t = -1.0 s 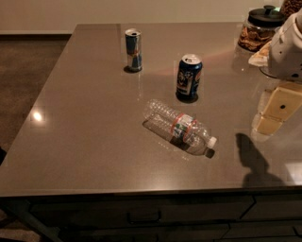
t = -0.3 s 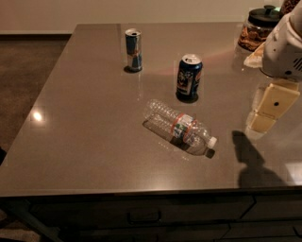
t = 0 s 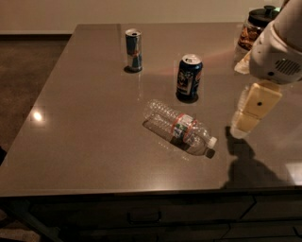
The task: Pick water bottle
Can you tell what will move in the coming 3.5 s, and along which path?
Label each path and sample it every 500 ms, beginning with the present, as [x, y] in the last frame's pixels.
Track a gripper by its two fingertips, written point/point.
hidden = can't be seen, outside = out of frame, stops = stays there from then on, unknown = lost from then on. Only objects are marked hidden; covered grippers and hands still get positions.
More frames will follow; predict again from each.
clear plastic water bottle: [179, 124] [179, 124] [179, 124] [178, 126] [176, 130] [177, 119] [178, 108] [178, 100]
robot gripper: [237, 134]/[236, 69] [205, 139]/[220, 79] [176, 144]/[201, 91] [163, 145]/[185, 103] [162, 138]/[176, 118] [164, 126]/[177, 107] [167, 115]/[178, 95] [168, 108]/[179, 88]

